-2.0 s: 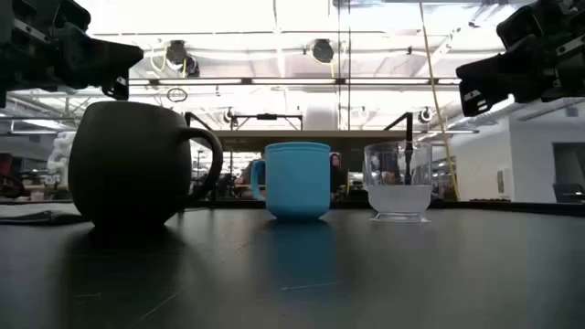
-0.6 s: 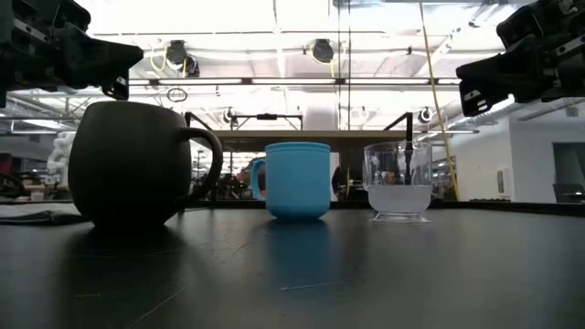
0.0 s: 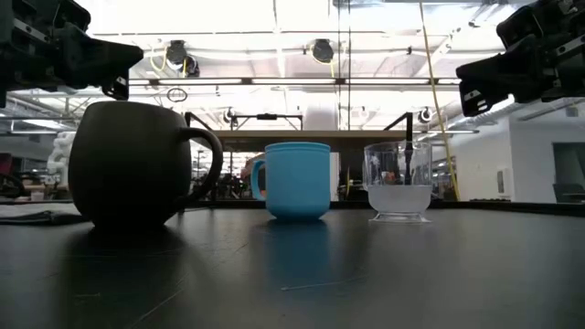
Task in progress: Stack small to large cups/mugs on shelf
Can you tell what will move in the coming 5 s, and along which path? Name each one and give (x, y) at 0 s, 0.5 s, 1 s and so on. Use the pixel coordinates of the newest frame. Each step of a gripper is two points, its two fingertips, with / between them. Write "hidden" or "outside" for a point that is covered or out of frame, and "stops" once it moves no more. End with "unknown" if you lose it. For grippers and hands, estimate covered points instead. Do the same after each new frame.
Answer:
left gripper: (142, 53)/(124, 97) (142, 53)/(124, 97) (142, 53)/(124, 97) (141, 52)/(124, 97) (140, 52)/(124, 98) (139, 58)/(123, 103) (141, 43)/(124, 96) (141, 23)/(124, 78) (144, 36)/(124, 73) (155, 36)/(134, 58) (141, 86)/(166, 71)

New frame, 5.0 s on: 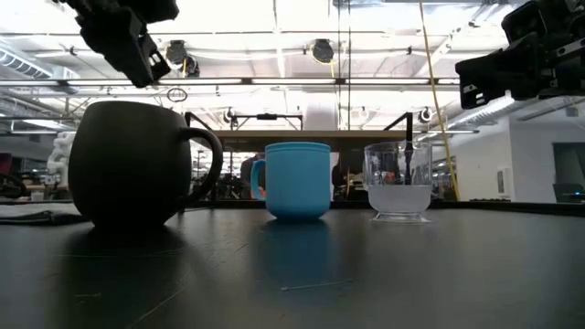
black round mug: (137, 165) (137, 165) (137, 165) (137, 165) (137, 165) (137, 165) (137, 165) (137, 165) (134, 160) (132, 134) (139, 91)
left gripper: (141, 86)/(166, 71) (138, 89)/(165, 76) (158, 86)/(168, 69) (154, 108)/(162, 104) (165, 110)/(175, 111) (155, 117)/(165, 117) (145, 124)/(155, 123) (141, 128)/(149, 126) (143, 124)/(148, 124) (142, 102)/(146, 103) (140, 56)/(145, 56)
right gripper: (457, 67)/(465, 107) (457, 67)/(465, 107) (457, 69)/(466, 109) (458, 76)/(466, 112) (459, 83)/(467, 116) stops

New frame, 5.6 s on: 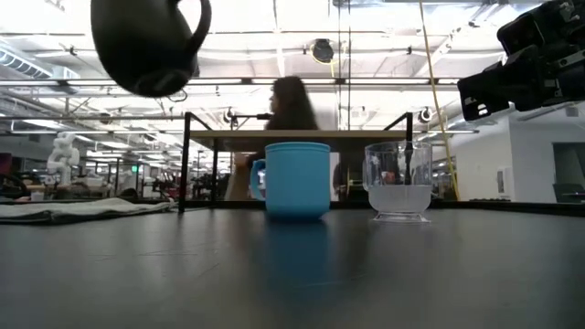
black round mug: (147, 38) (135, 33) (135, 20) (166, 26) (160, 37) (159, 52) (196, 48) (212, 47) (229, 46) (238, 59) (241, 72)
left gripper: (137, 0)/(143, 0) (101, 3)/(106, 9) (92, 3)/(97, 12) (128, 13)/(130, 23) (125, 27)/(127, 37) (126, 48)/(127, 55) (171, 46)/(171, 50) (190, 43)/(190, 47) (210, 40)/(210, 43) (220, 47)/(220, 50) (225, 57)/(226, 60)

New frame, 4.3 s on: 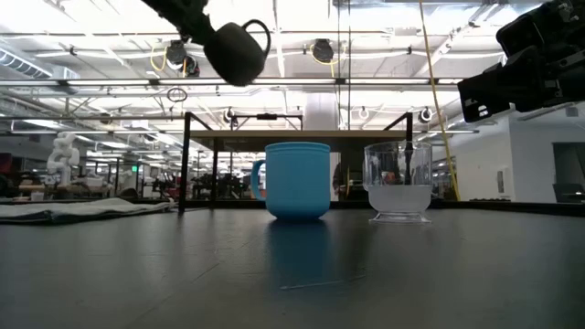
black round mug: (237, 53) (239, 68) (242, 76) (240, 84) (238, 92) (241, 100) (244, 104) stops
left gripper: (218, 42)/(218, 46) (223, 55)/(224, 58) (228, 61)/(229, 63) (229, 67)/(231, 70) (231, 74)/(233, 76) (235, 83)/(237, 85) (238, 86)/(241, 89) (242, 78)/(247, 82) (245, 49)/(243, 46) outside outside

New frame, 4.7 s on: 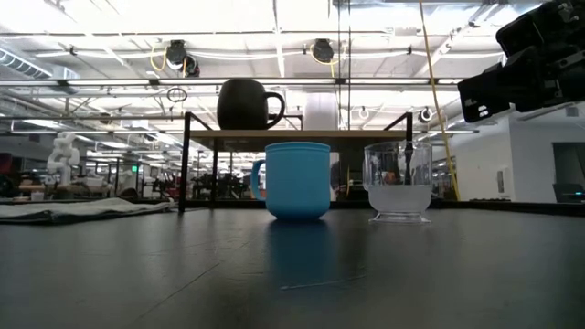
left gripper: outside outside (154, 17)/(111, 28) (148, 24)/(97, 53) (151, 37)/(102, 75) (150, 52)/(101, 87) (154, 73)/(104, 103) (154, 80)/(103, 108) (154, 80)/(104, 107) (152, 77)/(106, 107) (150, 75)/(107, 107)

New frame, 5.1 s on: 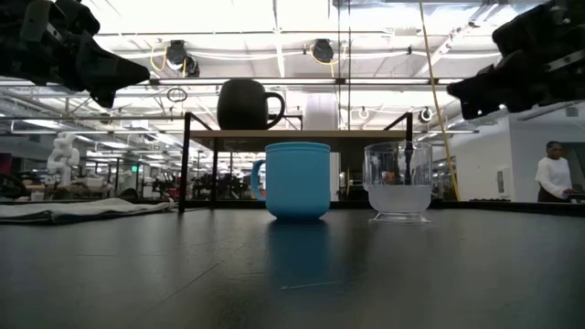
right gripper: (448, 89)/(467, 117) (416, 67)/(445, 99) (385, 46)/(422, 80) (350, 47)/(390, 82) (318, 42)/(357, 82) (291, 39)/(331, 81) (281, 41)/(323, 84) (278, 57)/(322, 89) (280, 69)/(322, 90) (285, 79)/(322, 89) (289, 89)/(323, 88)

